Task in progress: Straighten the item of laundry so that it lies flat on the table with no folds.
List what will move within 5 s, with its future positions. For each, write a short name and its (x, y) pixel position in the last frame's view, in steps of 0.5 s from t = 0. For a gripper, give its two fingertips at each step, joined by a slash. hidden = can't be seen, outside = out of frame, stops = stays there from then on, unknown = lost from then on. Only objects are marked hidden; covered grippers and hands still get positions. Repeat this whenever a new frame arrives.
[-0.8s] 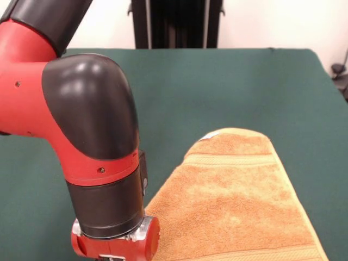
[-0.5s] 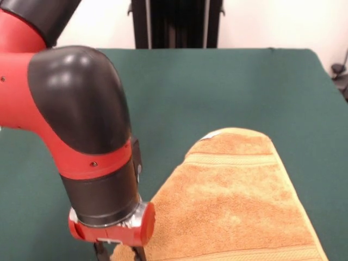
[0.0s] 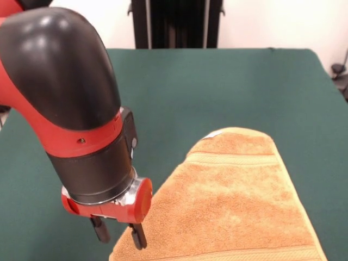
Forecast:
gripper: (137, 248)/(111, 242) (143, 244)/(117, 237) (171, 242)/(142, 234) (184, 216)/(153, 209) (157, 186)/(127, 177) (135, 190)/(106, 180) (136, 204)/(106, 193) (154, 207)/(124, 197) (136, 226)/(105, 215) (132, 236)/(104, 225) (155, 234)/(126, 223)

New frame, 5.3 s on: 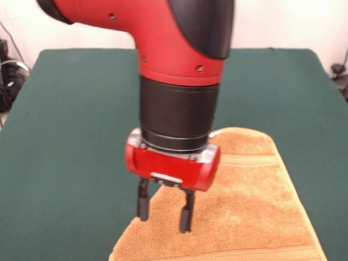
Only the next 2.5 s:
gripper: (179, 231)/(148, 221) (198, 215)/(168, 207) (166, 242)/(136, 232) outside outside outside

